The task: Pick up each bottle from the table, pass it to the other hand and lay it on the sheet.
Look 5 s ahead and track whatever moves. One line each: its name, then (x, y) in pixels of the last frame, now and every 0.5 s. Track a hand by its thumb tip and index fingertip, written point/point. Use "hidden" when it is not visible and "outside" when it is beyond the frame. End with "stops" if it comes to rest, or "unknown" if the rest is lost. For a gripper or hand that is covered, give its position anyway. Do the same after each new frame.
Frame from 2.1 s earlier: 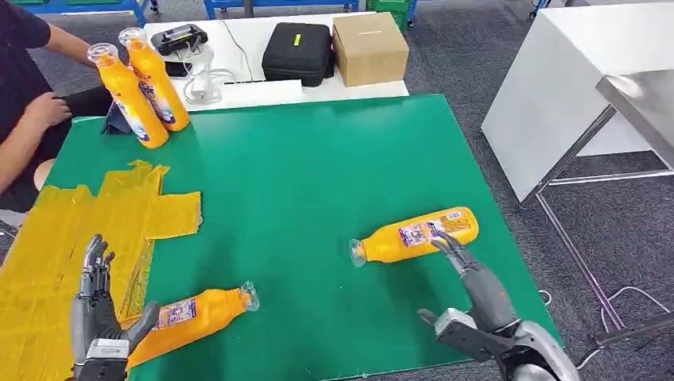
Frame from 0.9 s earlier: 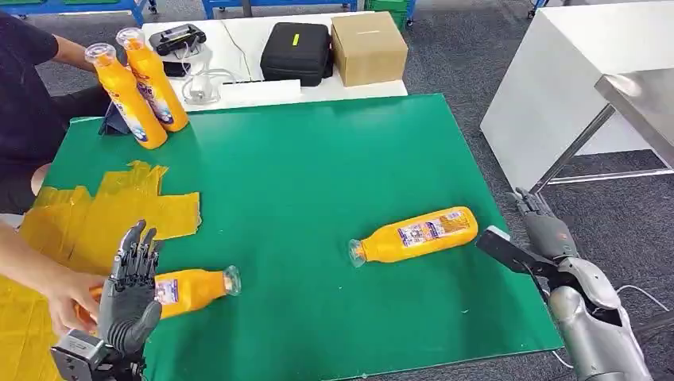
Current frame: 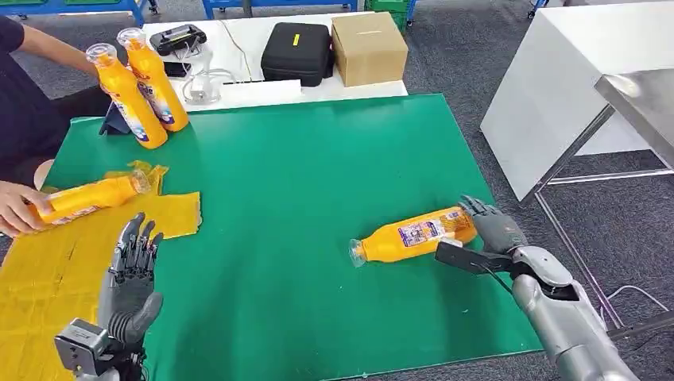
orange juice bottle: (88, 199) (83, 126) (95, 114) (98, 115) (97, 120) (97, 123) (96, 117) stops
orange juice bottle: (416, 236) (416, 236) (416, 236) (412, 240) (407, 244) (398, 246) (358, 215) (324, 196) (286, 218) (237, 256) (187, 294)
left robot hand: (158, 295)/(141, 214) (157, 294)/(140, 213) (157, 294)/(140, 212) (159, 289)/(142, 209) (161, 284)/(144, 205) (163, 281)/(149, 203) (168, 304)/(156, 225) (178, 321)/(161, 237) (188, 321)/(169, 233) (201, 319)/(179, 229) (213, 317)/(190, 225)
right robot hand: (459, 251)/(460, 203) (452, 254)/(447, 211) (451, 254)/(446, 211) (446, 257)/(440, 215) (439, 260)/(432, 220) (429, 262)/(423, 223) (379, 256)/(385, 210) (340, 251)/(354, 202) (309, 267)/(319, 221) (271, 297)/(273, 253) (234, 327)/(226, 285)
human hand on the left: (46, 197)/(53, 212) (78, 143)/(113, 158) (88, 130)/(110, 152) outside outside outside outside outside outside outside outside

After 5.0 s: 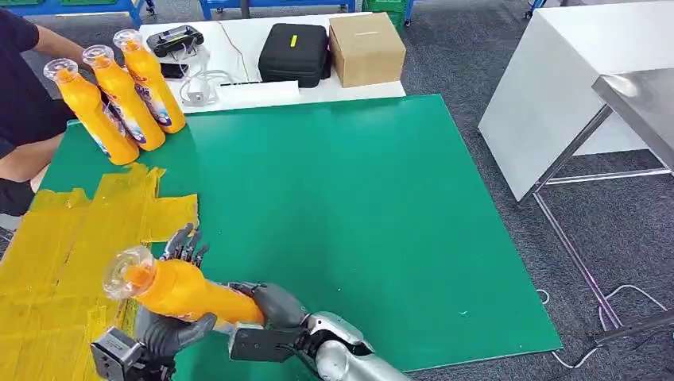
orange juice bottle: (187, 294) (193, 298) (187, 294) (164, 276) (143, 285) (116, 307) (122, 306) (124, 305) (129, 303) (135, 313) (137, 332)
left robot hand: (213, 317)/(190, 225) (220, 323)/(197, 252) (216, 316)/(187, 262) (194, 292)/(150, 247) (173, 299)/(137, 255) (154, 312)/(132, 273) (157, 312)/(141, 271) (159, 312)/(146, 266) (175, 311)/(157, 260) (175, 302)/(142, 244) (139, 301)/(131, 224)
right robot hand: (234, 327)/(226, 285) (235, 329)/(229, 290) (243, 324)/(240, 277) (259, 309)/(264, 238) (291, 287)/(286, 223) (310, 284)/(296, 223) (309, 284)/(295, 223) (309, 284)/(295, 224) (311, 284)/(297, 225) (317, 290)/(303, 230) (337, 300)/(330, 229)

